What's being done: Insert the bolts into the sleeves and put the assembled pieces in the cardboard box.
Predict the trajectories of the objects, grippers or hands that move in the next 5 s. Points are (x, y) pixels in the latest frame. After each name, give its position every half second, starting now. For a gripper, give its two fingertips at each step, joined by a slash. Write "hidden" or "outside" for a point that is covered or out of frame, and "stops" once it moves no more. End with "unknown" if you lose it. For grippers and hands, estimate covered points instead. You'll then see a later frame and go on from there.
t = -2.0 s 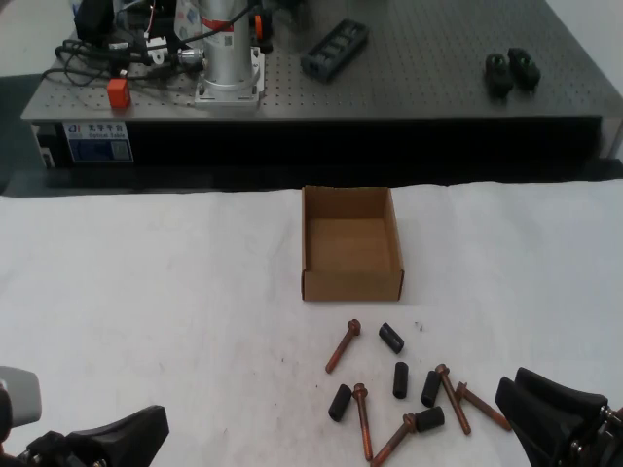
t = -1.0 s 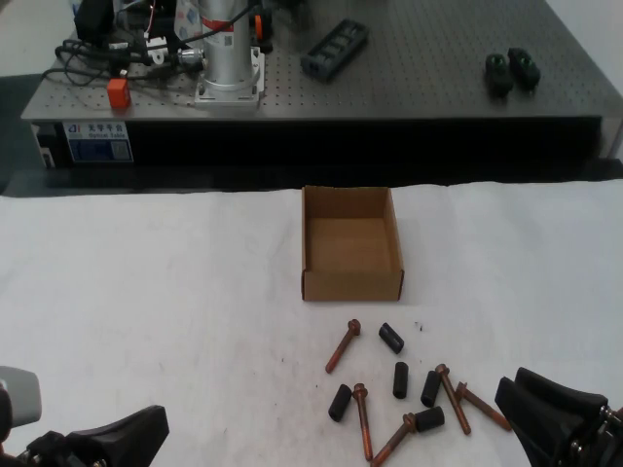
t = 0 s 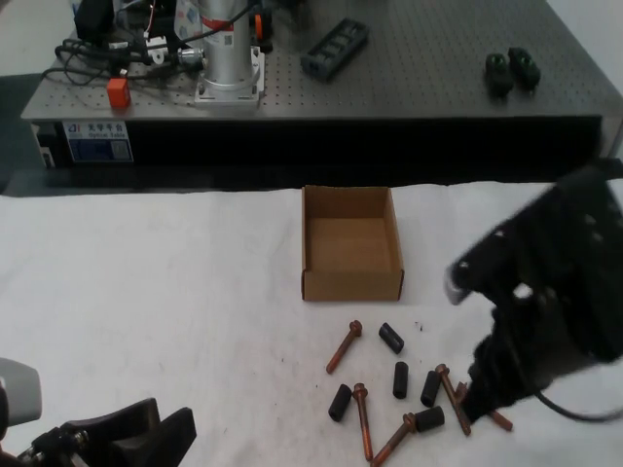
copper bolt: (484, 407) (484, 407) (484, 407) (498, 366) (517, 315) (556, 294) (561, 294) (556, 301) (466, 188) (426, 98) (428, 102)
black sleeve: (340, 403) (340, 403) (340, 403) (340, 403) (340, 403) (340, 403) hidden hidden (400, 275) (410, 219) (411, 190)
left gripper: (153, 404)/(190, 418) (153, 404)/(190, 419) (154, 405)/(191, 419) (217, 395)/(248, 404) (297, 382)/(319, 386) (319, 401)/(344, 419) (326, 409)/(349, 432) (339, 408)/(349, 415) (399, 287)/(410, 297) (413, 231)/(425, 242) (415, 201)/(428, 212)
right gripper: (468, 413)/(489, 397) (468, 413)/(489, 400) (468, 413)/(489, 403) (486, 369)/(502, 359) (508, 314)/(520, 303) (548, 291)/(560, 282) (552, 289)/(564, 281) (545, 292)/(558, 283) (458, 171)/(467, 161) (419, 77)/(427, 66) (421, 82)/(430, 72)

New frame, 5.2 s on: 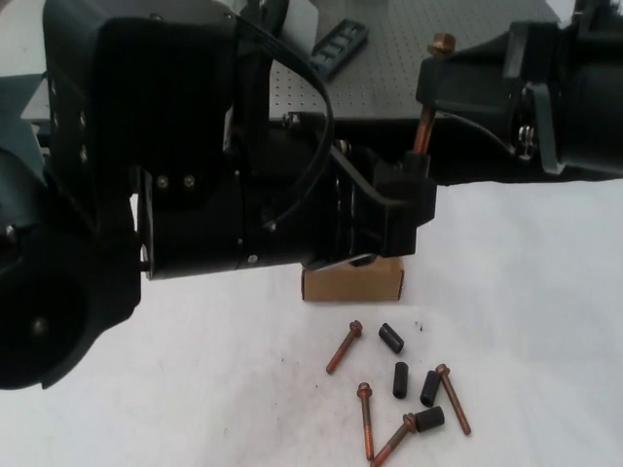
copper bolt: (429, 103) (402, 171) (368, 181) (360, 220) (360, 243) (360, 246) (361, 247) (361, 247) hidden hidden hidden
black sleeve: (412, 179) (400, 173) hidden hidden (360, 241) (360, 241) (361, 241) (361, 241) hidden hidden hidden
copper bolt: (453, 399) (453, 399) (453, 399) (453, 399) (453, 399) (453, 399) (453, 399) (455, 398) (485, 383) (568, 341) (580, 336)
left gripper: (417, 190)/(429, 200) (404, 180)/(415, 191) (363, 180)/(377, 185) (350, 219)/(368, 220) (344, 231)/(375, 229) (324, 223)/(359, 220) (302, 211)/(337, 209) (292, 216)/(327, 214) (338, 289)/(369, 296) (377, 374)/(407, 386) (384, 382)/(410, 391)
right gripper: (422, 85)/(431, 75) (418, 123)/(421, 107) (511, 146)/(518, 131) (540, 191)/(549, 175) (551, 207)/(561, 191) (519, 267)/(533, 254) (476, 342)/(495, 331) (445, 399)/(466, 392) (478, 379)/(493, 374) (561, 329)/(578, 327) (574, 325)/(589, 323)

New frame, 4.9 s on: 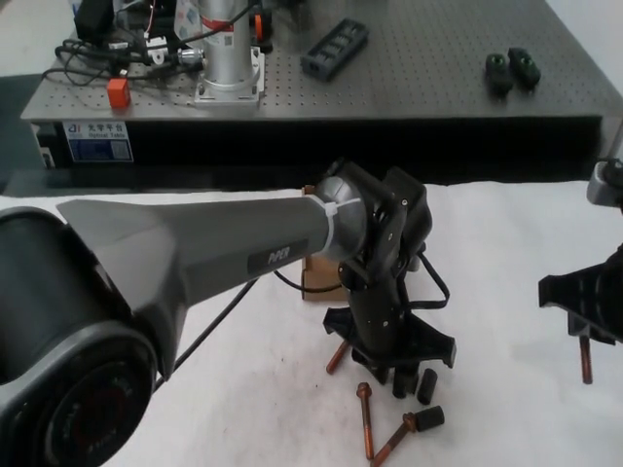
copper bolt: (583, 339) (570, 328) (492, 210) (429, 125) (417, 129) (420, 135) (415, 148) (408, 121) (391, 112) (351, 191) (352, 225)
black sleeve: (400, 380) (403, 382) (410, 324) (410, 258) (403, 213) (408, 212) (406, 204) (403, 143) (393, 94) (351, 172) hidden
left gripper: (381, 378)/(410, 389) (398, 396)/(413, 396) (408, 337)/(419, 341) (409, 267)/(419, 276) (403, 221)/(413, 231) (408, 219)/(418, 230) (406, 211)/(415, 221) (403, 150)/(414, 159) (391, 100)/(404, 108) (345, 188)/(359, 194) (344, 229)/(361, 232)
right gripper: (576, 328)/(592, 326) (562, 316)/(577, 313) (485, 192)/(498, 185) (422, 103)/(433, 93) (410, 106)/(420, 96) (412, 111)/(423, 101) (409, 125)/(421, 113) (459, 81)/(472, 65) (531, 37)/(541, 23) (528, 101)/(537, 84) (530, 129)/(538, 111)

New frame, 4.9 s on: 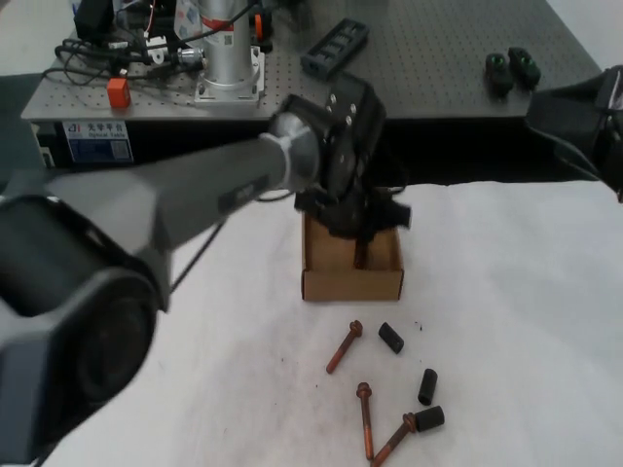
copper bolt: (361, 247) (367, 247) (381, 247) stops
black sleeve: (361, 241) (367, 241) (381, 241) hidden hidden (381, 241) stops
copper bolt: (352, 218) (352, 248) (351, 251) (351, 251) (351, 251) (351, 251) (351, 251) hidden hidden (351, 251) (351, 251)
copper bolt: (344, 346) (344, 346) (344, 346) (344, 346) (344, 346) (344, 346) (344, 346) (344, 340) (347, 309) (353, 211) (363, 120)
black sleeve: (391, 338) (391, 338) (391, 338) (391, 338) hidden hidden hidden hidden hidden (439, 280) (369, 248)
left gripper: (345, 223)/(361, 226) (342, 240)/(361, 243) (320, 209)/(348, 208) (249, 213)/(281, 214) (204, 227)/(234, 230) (259, 265)/(280, 266) (338, 321)/(356, 333) (339, 328)/(357, 341) (342, 297)/(357, 305) (348, 191)/(360, 198) (361, 91)/(370, 99)
right gripper: (530, 117)/(537, 99) (519, 201)/(533, 185) (458, 342)/(486, 338) (391, 342)/(412, 327) (390, 350)/(403, 336) (422, 336)/(433, 325) (512, 302)/(521, 292) (522, 295)/(531, 285) (504, 284)/(514, 274) (433, 302)/(442, 291) (359, 268)/(369, 258)

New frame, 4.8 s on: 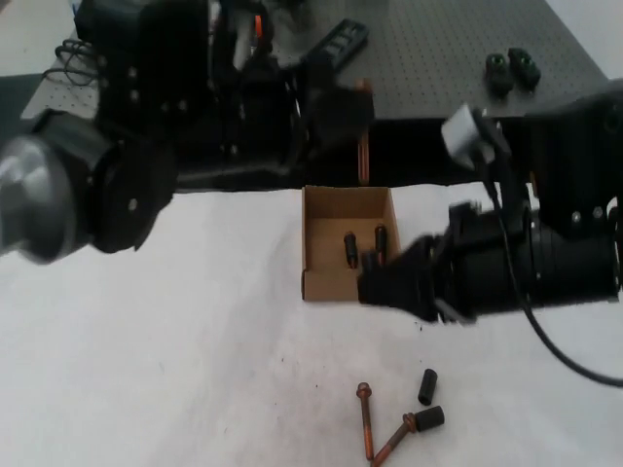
copper bolt: (363, 131) (364, 102) (362, 98) (363, 98) (400, 122) (392, 177) (375, 236) (371, 247) (364, 252) stops
black sleeve: (371, 271) (366, 212) (364, 176) (365, 155) (402, 117) (393, 163) (375, 229) (370, 242) (364, 249) stops
left gripper: (360, 103)/(369, 111) (362, 73)/(371, 81) (360, 68)/(369, 76) (359, 70)/(373, 83) (362, 68)/(378, 79) (335, 108)/(350, 118) (309, 150)/(322, 160) (306, 152)/(319, 161) (296, 151)/(309, 159) (294, 157)/(308, 165) (293, 163)/(307, 172)
right gripper: (362, 291)/(372, 281) (355, 233)/(365, 224) (351, 197)/(363, 188) (354, 177)/(365, 167) (389, 133)/(401, 125) (384, 173)/(396, 167) (368, 233)/(381, 229) (357, 242)/(385, 242) (431, 226)/(464, 225) (427, 312)/(452, 311) (422, 399)/(440, 398)

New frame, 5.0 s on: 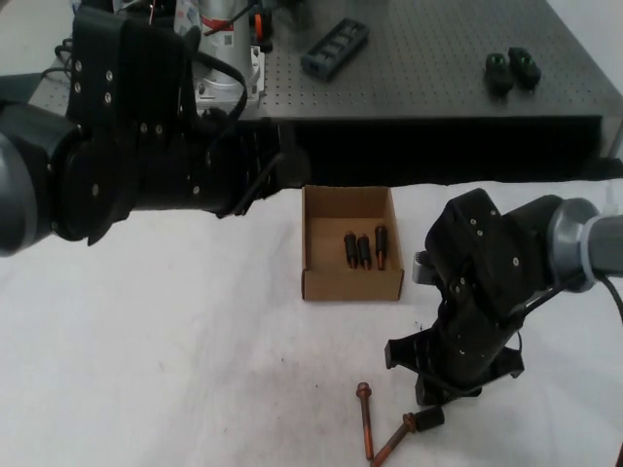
copper bolt: (393, 441) (393, 441) (393, 441) (393, 441) (400, 414) (372, 236) (349, 70) (359, 72) (360, 69) (373, 54) (400, 65)
black sleeve: (427, 387) hidden hidden hidden hidden hidden (388, 232) (362, 167) (360, 140) (371, 103) (399, 76)
left gripper: (293, 163)/(307, 172) (327, 254)/(340, 263) (360, 344)/(373, 354) (394, 435)/(406, 445) (398, 407)/(409, 414) (370, 218)/(380, 225) (347, 39)/(356, 47) (358, 39)/(368, 47) (358, 38)/(369, 46) (361, 32)/(374, 42) (363, 30)/(378, 40)
right gripper: (422, 399)/(440, 398) (468, 359)/(485, 357) (514, 319)/(530, 316) (560, 279)/(574, 274) (553, 255)/(566, 249) (477, 268)/(488, 259) (384, 256)/(394, 246) (355, 193)/(365, 182) (351, 167)/(363, 157) (359, 129)/(371, 119) (386, 98)/(398, 88)

